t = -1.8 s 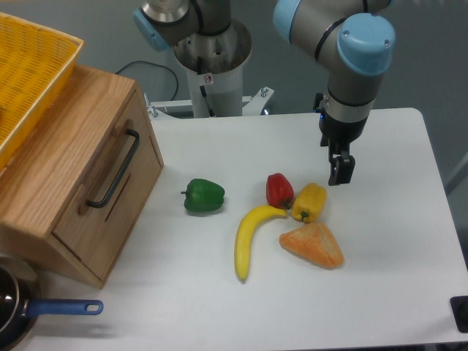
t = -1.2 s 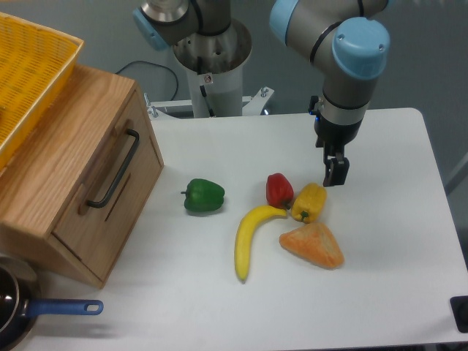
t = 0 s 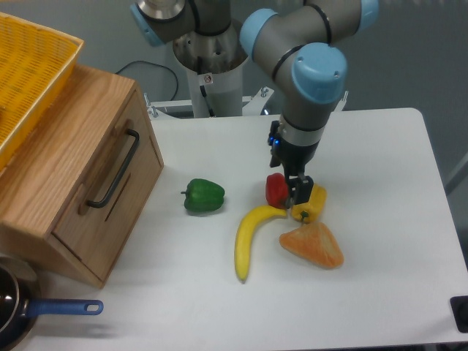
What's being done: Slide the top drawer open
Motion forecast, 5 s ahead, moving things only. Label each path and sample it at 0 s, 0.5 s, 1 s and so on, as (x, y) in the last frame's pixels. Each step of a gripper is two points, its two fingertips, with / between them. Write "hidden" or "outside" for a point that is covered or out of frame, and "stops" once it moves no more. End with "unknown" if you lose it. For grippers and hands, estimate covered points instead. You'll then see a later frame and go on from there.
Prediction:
gripper: (289, 202)/(274, 167) (279, 199)/(249, 171) (245, 194)/(208, 174) (222, 192)/(181, 177) (194, 186)/(152, 169) (188, 177)/(146, 160) (175, 178)/(131, 161) (173, 177)/(128, 163) (171, 178)/(126, 165) (167, 175)/(122, 162) (162, 176)/(118, 162)

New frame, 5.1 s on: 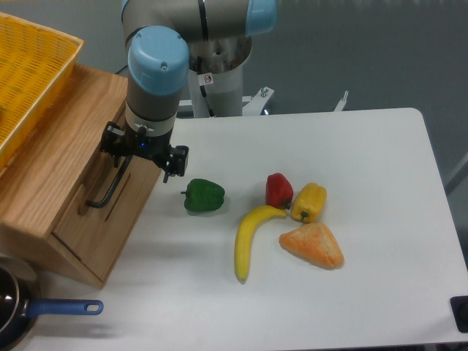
wooden drawer with black handle: (107, 181) (107, 181) (110, 182) (114, 184) (121, 186) (126, 189) (132, 190) (138, 192) (144, 193) stops
gripper: (163, 177)/(118, 163) (169, 181)/(125, 168) (177, 184)/(133, 170) (195, 185)/(151, 171) (216, 184)/(172, 171) (230, 184)/(186, 171) (242, 191)/(199, 178) (254, 191)/(211, 178) (267, 190)/(224, 178) stops

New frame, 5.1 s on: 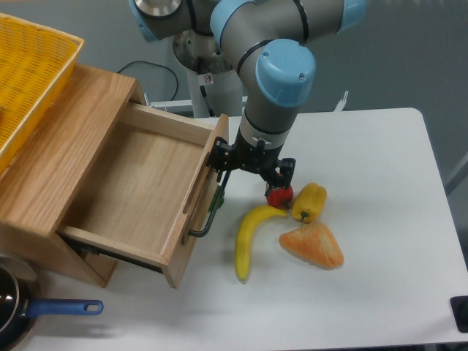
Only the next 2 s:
gripper: (266, 191)/(222, 178) (270, 188)/(225, 175) (278, 178)/(235, 161) (296, 166)/(257, 142) (318, 174)/(287, 143)

